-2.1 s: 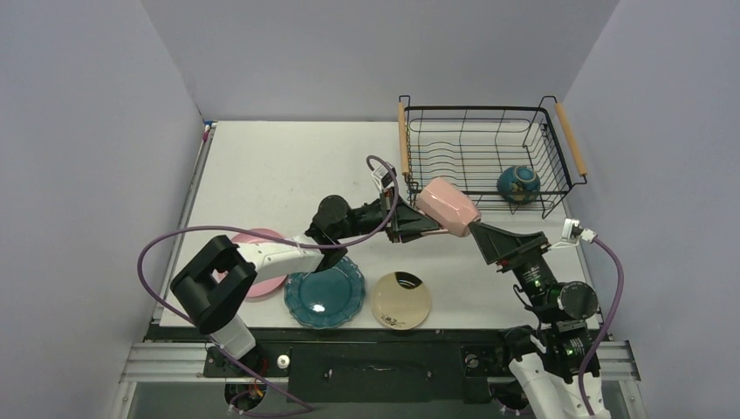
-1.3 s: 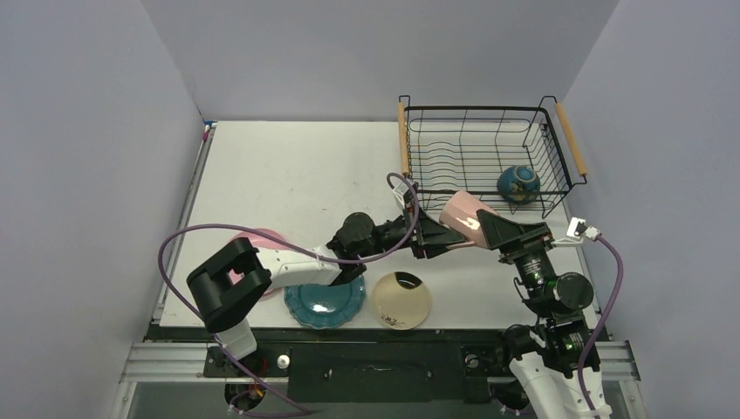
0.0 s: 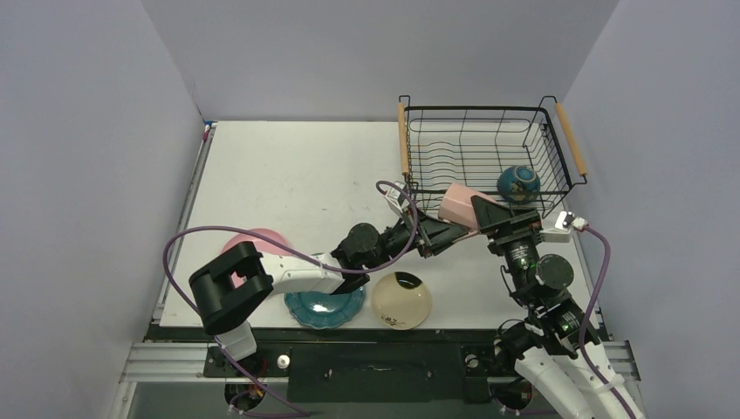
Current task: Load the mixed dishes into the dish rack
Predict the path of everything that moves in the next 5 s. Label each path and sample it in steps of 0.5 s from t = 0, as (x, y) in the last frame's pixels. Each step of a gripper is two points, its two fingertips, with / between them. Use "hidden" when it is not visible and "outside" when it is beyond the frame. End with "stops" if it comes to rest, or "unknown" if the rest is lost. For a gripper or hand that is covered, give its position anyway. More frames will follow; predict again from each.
pink mug: (469, 207) (469, 206) (467, 203) (460, 206) (472, 173) (484, 145) (489, 163) (489, 174) (488, 178) stops
robot's left gripper: (468, 232)/(468, 231) (468, 231)/(468, 230) (466, 228)/(466, 227) (453, 230)/(454, 219) (380, 211)/(401, 216) (337, 196)/(368, 215) (324, 207)/(355, 229) (321, 203)/(353, 225) (322, 204)/(354, 226) (324, 205)/(356, 227) (329, 207)/(360, 229)
robot's right gripper: (475, 197)/(481, 213) (473, 195)/(479, 211) (473, 194)/(477, 207) (467, 195)/(471, 210) (474, 168)/(482, 187) (489, 126)/(514, 142) (484, 145)/(512, 151) (481, 162)/(507, 165) (479, 169)/(504, 172) (481, 174)/(505, 177) (480, 175)/(506, 179)

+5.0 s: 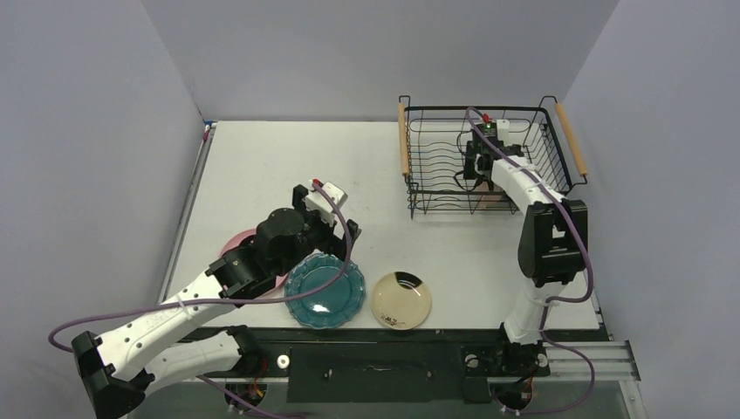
cream plate with dark patch: (401, 300) (401, 300) (401, 300) (401, 300) (401, 300) (401, 299) (396, 286) (417, 269) (436, 253) (445, 245) (440, 242)
robot's left gripper: (329, 207)/(360, 229) (332, 209)/(362, 230) (333, 210)/(363, 231) (341, 216)/(369, 237) (362, 220)/(389, 239) (372, 199)/(398, 222) (361, 204)/(388, 227) (361, 203)/(388, 226) (364, 209)/(391, 228) (388, 230)/(408, 239) (401, 231)/(412, 234)
robot's right gripper: (480, 175)/(507, 179) (491, 152)/(522, 159) (483, 159)/(516, 167) (446, 238)/(474, 247) (421, 275)/(435, 284) (416, 287)/(423, 291) (419, 286)/(419, 286) (437, 275)/(437, 275) (464, 257)/(464, 257) (474, 250)/(474, 250) (472, 247)/(472, 247)

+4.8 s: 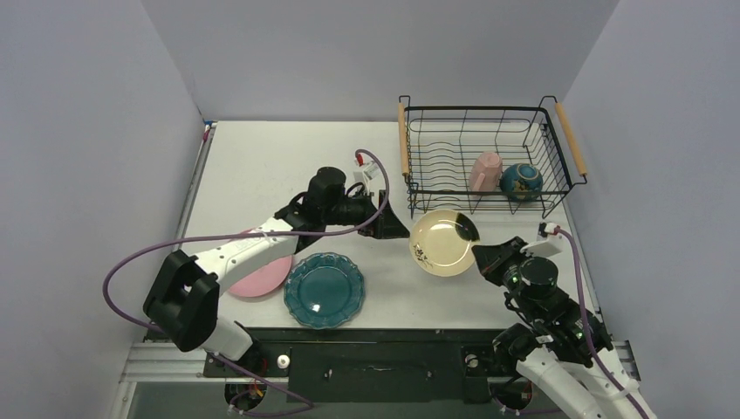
cream plate with dark patch: (445, 243) (430, 242) (420, 246) (399, 228) (386, 220) (380, 219) (387, 231) (396, 246) (400, 260) (418, 232) hidden
robot's left gripper: (397, 230)/(410, 234) (406, 233)/(412, 235) (408, 238)/(409, 238) (386, 220)/(386, 220) (378, 214)/(378, 215) (361, 207)/(362, 208) (378, 222)/(378, 222) (387, 236)/(387, 237) (393, 248)/(393, 249) (374, 215)/(392, 239) (336, 190)/(366, 208)
robot's right gripper: (474, 249)/(474, 249) (457, 244)/(457, 244) (448, 247)/(448, 247) (445, 237)/(467, 241) (425, 228)/(448, 228) (404, 212)/(420, 224) (424, 218)/(444, 211) (408, 236)/(416, 226) (406, 247)/(410, 242) (421, 232)/(421, 231) (481, 141)/(482, 140)

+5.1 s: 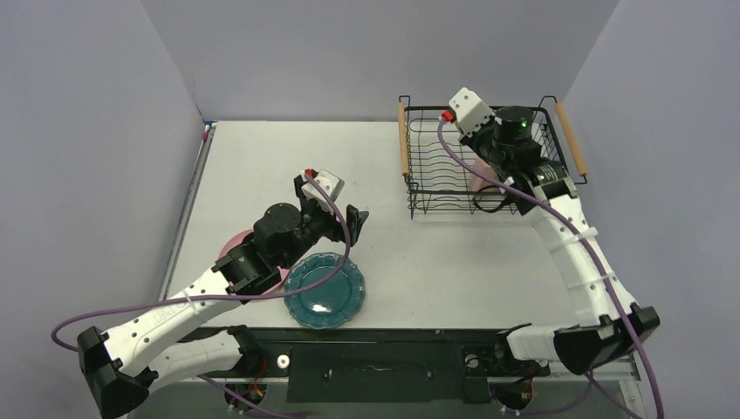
teal scalloped plate: (324, 291) (324, 291) (324, 291) (324, 291) (324, 291) (324, 291) (324, 291) (324, 291) (324, 291) (324, 290) (342, 282)
robot's left gripper: (338, 193)/(367, 211) (340, 196)/(370, 216) (342, 197)/(371, 217) (342, 196)/(372, 217) (342, 196)/(372, 217) (347, 199)/(375, 219) (336, 212)/(367, 221) (298, 217)/(329, 213) (294, 211)/(326, 212) (297, 205)/(330, 212) (304, 211)/(336, 218)
robot's right gripper: (485, 134)/(486, 133) (465, 161)/(466, 160) (453, 178)/(453, 177) (449, 182)/(449, 181) (448, 189)/(449, 168) (459, 186)/(470, 156) (416, 191)/(446, 179) (352, 264)/(378, 259) (343, 278)/(362, 281) (351, 280)/(351, 280) (372, 271)/(373, 271)

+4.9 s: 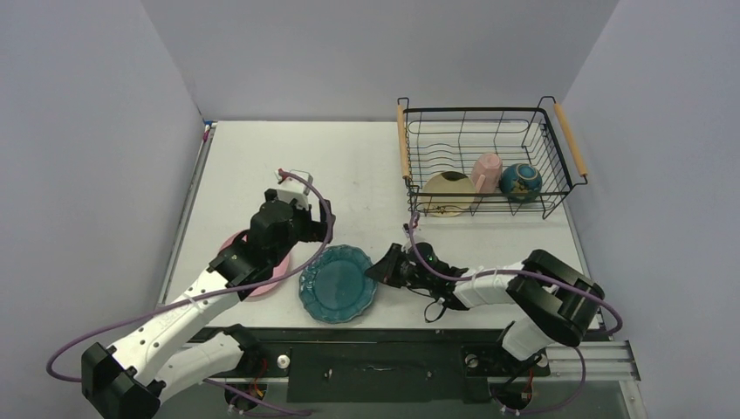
teal scalloped plate: (338, 284) (371, 276) (383, 255) (380, 248) (385, 248) (390, 229) (435, 150) (459, 111) (451, 137) (447, 139) (442, 140)
robot's left gripper: (302, 209)/(334, 216) (316, 237)/(343, 233) (343, 262)/(356, 253) (356, 246)/(356, 246) (364, 238)/(364, 238) (358, 226)/(367, 234) (314, 209)/(339, 220) (317, 226)/(341, 239) (323, 230)/(347, 241) stops
robot's right gripper: (367, 272)/(368, 272) (400, 266)/(400, 267) (416, 252)/(416, 253) (414, 247)/(414, 248) (395, 251)/(401, 251) (398, 245)/(400, 244) (456, 148)/(460, 147) (474, 118)/(477, 115) (459, 133)/(460, 129) (453, 132)/(454, 129) (450, 132)/(450, 129)

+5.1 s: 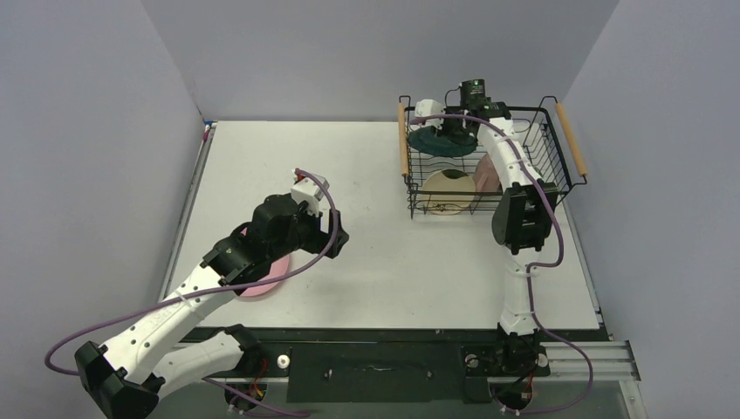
pink plate: (253, 263) (253, 263) (253, 263) (253, 263) (253, 263) (253, 263) (251, 263) (248, 264) (289, 207) (387, 104) (456, 95)
robot's left gripper: (322, 225)/(347, 236) (322, 225)/(347, 236) (317, 224)/(346, 231) (282, 235)/(310, 224) (220, 223)/(249, 200) (216, 213)/(252, 196) (253, 212)/(288, 210) (254, 212)/(289, 212) (246, 201)/(283, 200) (243, 195)/(281, 195) (261, 205)/(297, 207)
robot's right gripper: (448, 133)/(449, 130) (446, 116)/(455, 99) (441, 113)/(460, 93) (437, 99)/(468, 87) (335, 170)/(367, 171) (288, 234)/(314, 238) (277, 246)/(292, 249) (281, 253)/(281, 253) (322, 203)/(322, 203) (425, 95)/(425, 95) (509, 84)/(509, 84)

